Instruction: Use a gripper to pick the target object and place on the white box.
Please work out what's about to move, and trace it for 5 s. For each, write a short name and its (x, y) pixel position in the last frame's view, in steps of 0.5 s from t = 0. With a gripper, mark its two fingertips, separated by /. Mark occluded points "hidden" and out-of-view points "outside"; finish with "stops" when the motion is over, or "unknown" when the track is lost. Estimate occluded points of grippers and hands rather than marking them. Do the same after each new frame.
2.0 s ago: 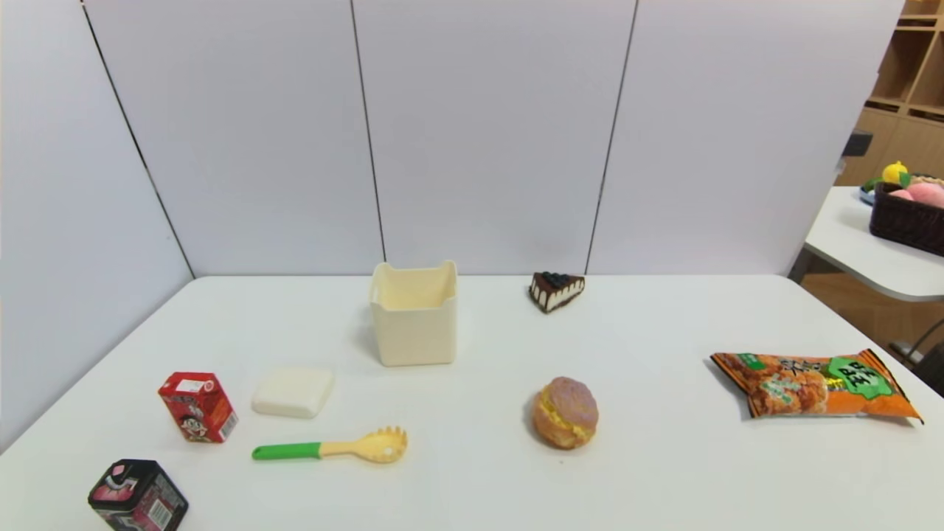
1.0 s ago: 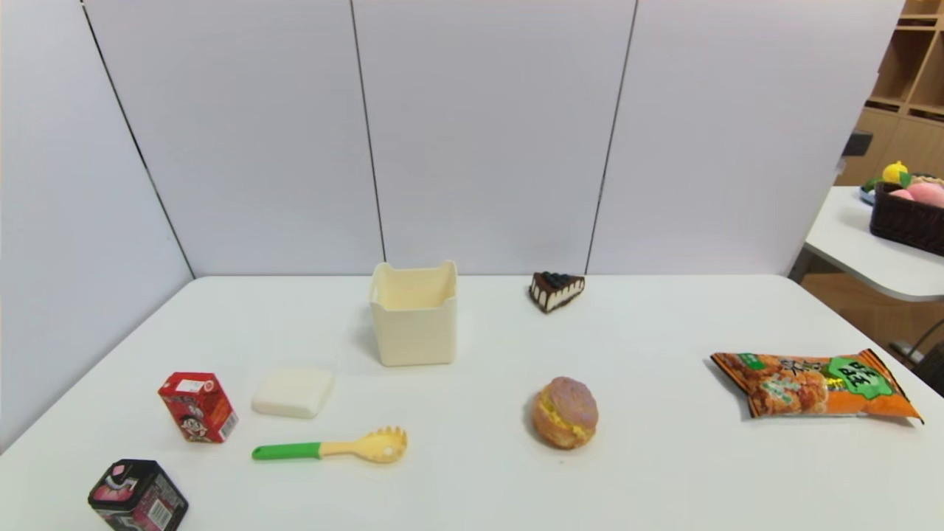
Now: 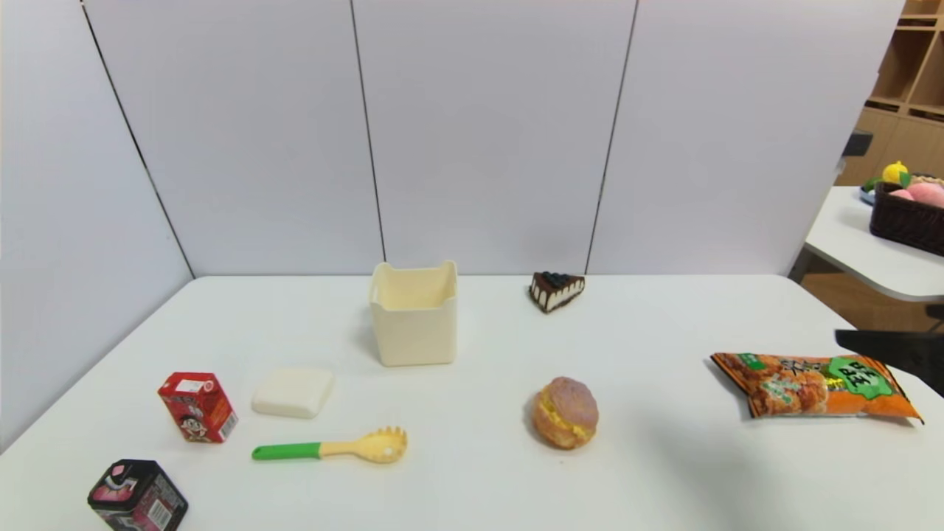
robot's right gripper: (854, 348)/(943, 319) (675, 277)/(738, 253) (594, 280)/(629, 254) (570, 290)/(590, 260) (562, 280)/(577, 246) (560, 293)/(571, 258) (557, 304)/(567, 269) (551, 309)/(559, 273) (552, 303)/(559, 276) (557, 290)/(557, 289) (554, 279)/(555, 277)

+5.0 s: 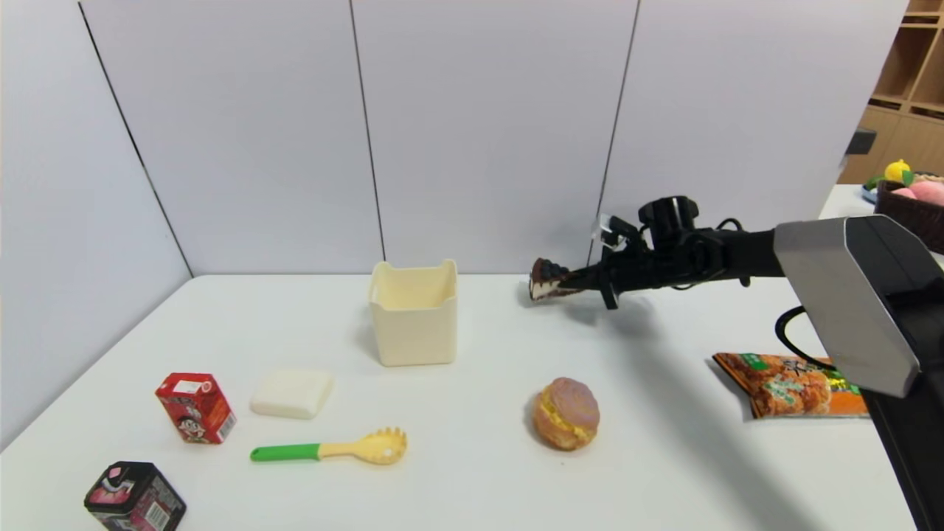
chocolate cake slice: (553, 280) (523, 244) (485, 224) (445, 237) (414, 260) (405, 273) (402, 277) (404, 304) (406, 314) stops
robot's right gripper: (554, 279)/(555, 277) (527, 242)/(527, 240) (487, 217)/(488, 215) (444, 240)/(445, 237) (415, 258)/(416, 255) (408, 273)/(409, 271) (406, 275)/(408, 269) (403, 290)/(413, 255) (415, 268)/(430, 222) (512, 230)/(532, 194) (673, 274)/(698, 240)

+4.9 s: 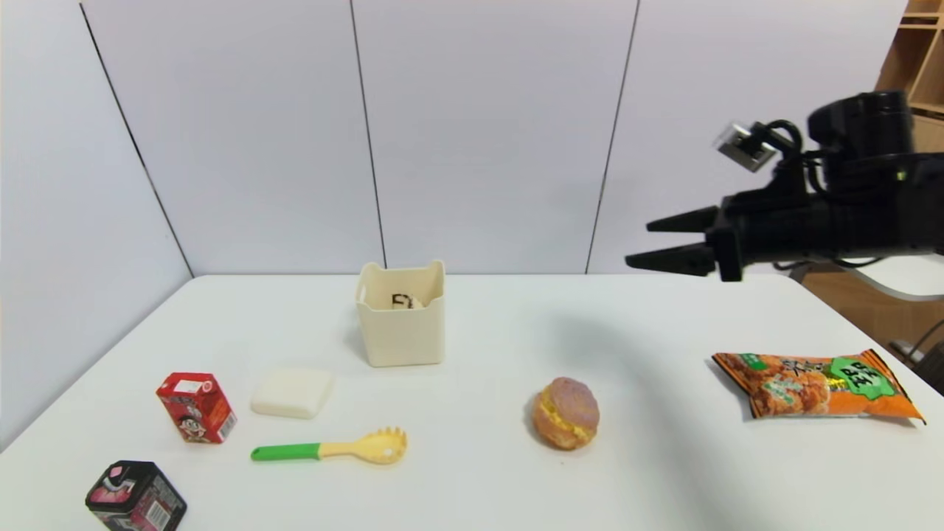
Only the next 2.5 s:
robot's right gripper: (625, 257)/(648, 225) (788, 325)/(834, 282) (903, 441)/outside (924, 509)/outside outside outside

